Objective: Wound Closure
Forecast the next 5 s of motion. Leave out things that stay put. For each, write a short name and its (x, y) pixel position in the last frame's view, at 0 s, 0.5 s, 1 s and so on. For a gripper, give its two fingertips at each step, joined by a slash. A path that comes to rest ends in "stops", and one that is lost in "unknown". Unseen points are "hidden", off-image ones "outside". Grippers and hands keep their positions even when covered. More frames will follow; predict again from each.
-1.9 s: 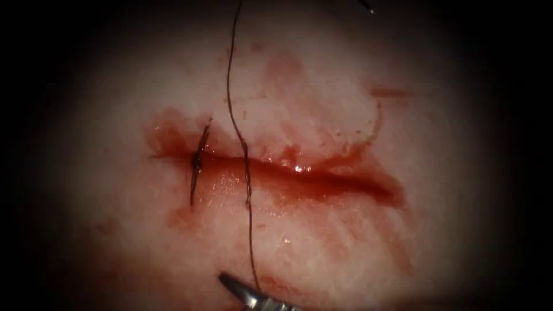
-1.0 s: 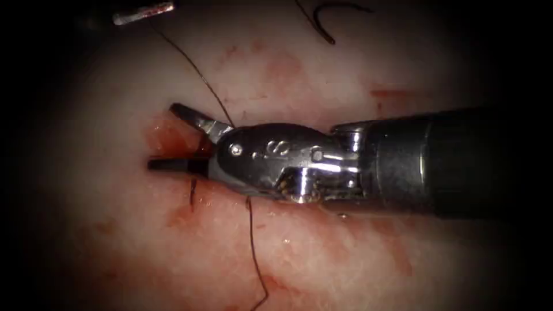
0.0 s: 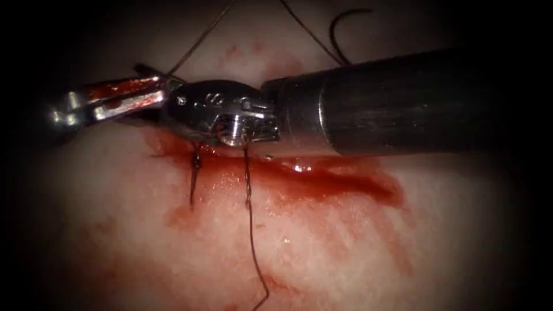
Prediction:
dark suture thread: (228, 105) (232, 107) (235, 109) (238, 112) (237, 110) (236, 109) (237, 114) (241, 117) (245, 118) (248, 124) (252, 129)
left gripper: (163, 82)/(165, 97) (165, 99)/(167, 113) (177, 122)/(180, 136) (191, 140)/(195, 155) (183, 129)/(187, 142) (175, 117)/(179, 130) (180, 114)/(183, 125) (190, 117)/(194, 128) (198, 121)/(202, 133) stops
right gripper: (118, 112)/(136, 67) (153, 92)/(181, 43) (167, 81)/(197, 34) (166, 79)/(192, 38) (165, 83)/(178, 58) (167, 90)/(170, 77) (168, 117)/(169, 93) (166, 159)/(159, 113) (191, 215)/(161, 157) (234, 246)/(193, 213) (275, 272)/(231, 252)

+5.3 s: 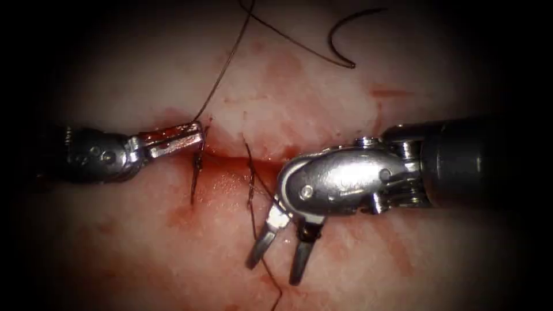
curved suture needle: (344, 33) (343, 33) (343, 34) (350, 19) (359, 29) (359, 40) (357, 43) (360, 46) stops
dark suture thread: (254, 131) (247, 134) (240, 125) (230, 125) (220, 136) (211, 145) (209, 147) (211, 147) (213, 147) (213, 149) (212, 151)
left gripper: (200, 126)/(202, 137) (197, 124)/(200, 136) (183, 138)/(186, 150) (178, 215)/(180, 227) outside outside outside outside outside outside outside
right gripper: (294, 283)/(250, 267) (267, 292)/(257, 289) (251, 229)/(241, 223) (243, 162)/(236, 156) (244, 128)/(237, 121) (248, 123)/(244, 114) (249, 121)/(248, 111) (252, 116)/(252, 106) (254, 112)/(255, 102) (257, 108)/(263, 92) (260, 105)/(274, 77)

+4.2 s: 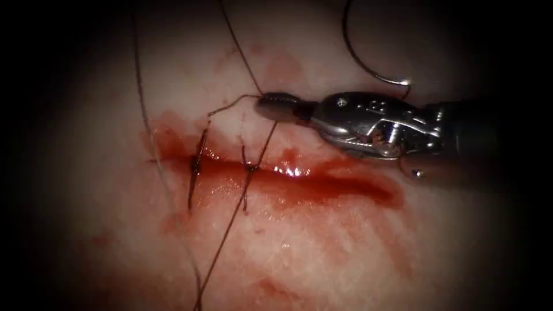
curved suture needle: (363, 50) (361, 49) (359, 47) (357, 46) (356, 55) (355, 62) (347, 49) (343, 42) (344, 42) (348, 43) (353, 51)
dark suture thread: (214, 147) (213, 150) (211, 153) (209, 155) (234, 134) (256, 117) (257, 107) (259, 102) (263, 98) (269, 93) (279, 94)
left gripper: outside outside outside outside outside (191, 150)/(195, 168) (211, 121)/(215, 135) (221, 109)/(224, 122) (214, 135)/(217, 147) (211, 168)/(214, 181) (220, 186)/(222, 199)
right gripper: (255, 110)/(257, 100) (258, 107)/(268, 86) (262, 104)/(279, 71) (265, 101)/(289, 57) (287, 154)/(310, 100) (282, 191)/(303, 130) (221, 184)/(230, 155) (183, 175)/(186, 165) (193, 160)/(198, 150) (213, 150)/(220, 139) (218, 153)/(236, 136)

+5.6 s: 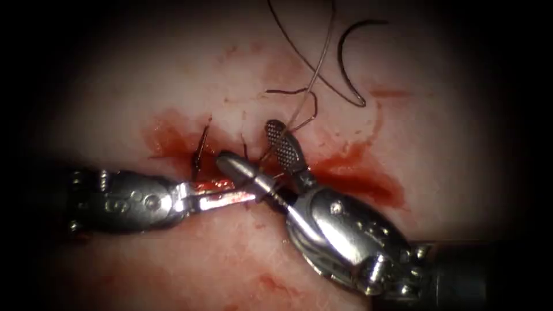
curved suture needle: (353, 56) (356, 50) (355, 48) (354, 44) (357, 42) (358, 40) (366, 29) (374, 20) (377, 17) (378, 16) (382, 17)
dark suture thread: (298, 97) (302, 98) (309, 100) (313, 98) (316, 96) (305, 95) (264, 92) (241, 104) (239, 112) (241, 123) (247, 121)
left gripper: (255, 183)/(257, 196) (269, 168)/(271, 181) (286, 143)/(289, 155) (295, 135)/(297, 147) (306, 127)/(307, 139) (293, 114)/(295, 127) (257, 60)/(259, 71) (249, 15)/(251, 21) (252, 0)/(254, 1) (251, 0)/(253, 0) outside
right gripper: (218, 156)/(271, 121) (245, 125)/(302, 117) (272, 99)/(325, 99) (284, 104)/(332, 103) (305, 114)/(343, 112) (300, 116)/(312, 112) (269, 149)/(281, 144) (235, 197)/(245, 189) (214, 216)/(219, 206) (211, 248)/(212, 238) (218, 245)/(219, 235)

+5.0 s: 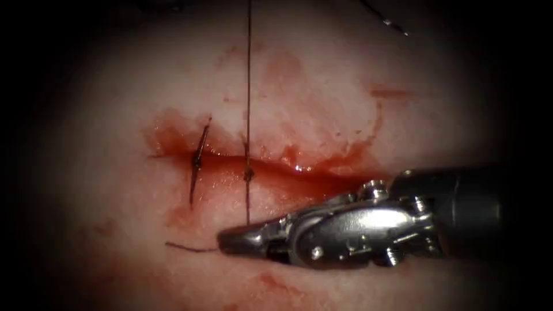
dark suture thread: (247, 121) (249, 122) (249, 130) (250, 136) (251, 138) (250, 138) (249, 138) (273, 138) (292, 130) (284, 120) (261, 117)
left gripper: outside (259, 0)/(262, 0) outside outside outside outside outside outside outside (266, 0)/(270, 3) (217, 2)/(226, 39)
right gripper: (218, 245)/(219, 235) (216, 255)/(217, 244) (223, 260)/(224, 253) (240, 224)/(254, 186) (235, 165)/(263, 115) (210, 134)/(243, 93) (183, 140)/(215, 98) (183, 150)/(198, 127) (210, 162)/(225, 127) (286, 190)/(305, 134) (325, 208)/(343, 149)

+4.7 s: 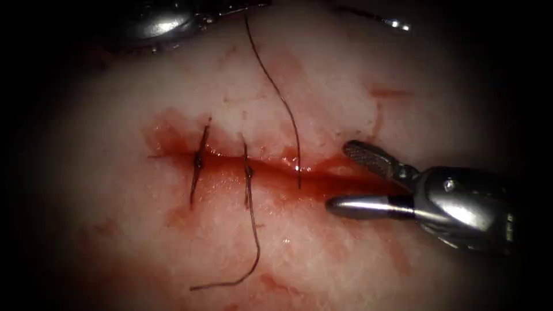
dark suture thread: (278, 117) (249, 117) (241, 116) (237, 116) (233, 115) (233, 115) (233, 115) (233, 115) (231, 113) stops
left gripper: (266, 0)/(270, 3) (185, 4)/(197, 62) (178, 66)/(187, 142) (191, 144)/(192, 226) (203, 221)/(197, 310) (205, 223)/(201, 287) (207, 224)/(206, 262) (209, 225)/(210, 238) (205, 222)/(206, 234) (201, 218)/(202, 231) (200, 219)/(201, 232)
right gripper: (327, 205)/(345, 146) (324, 211)/(343, 152) (319, 214)/(338, 155) (312, 218)/(332, 158) (305, 221)/(326, 161) (296, 236)/(312, 174) (288, 250)/(298, 187) (279, 264)/(284, 200) (243, 238)/(251, 175) (206, 212)/(217, 151) (186, 200)/(201, 142)

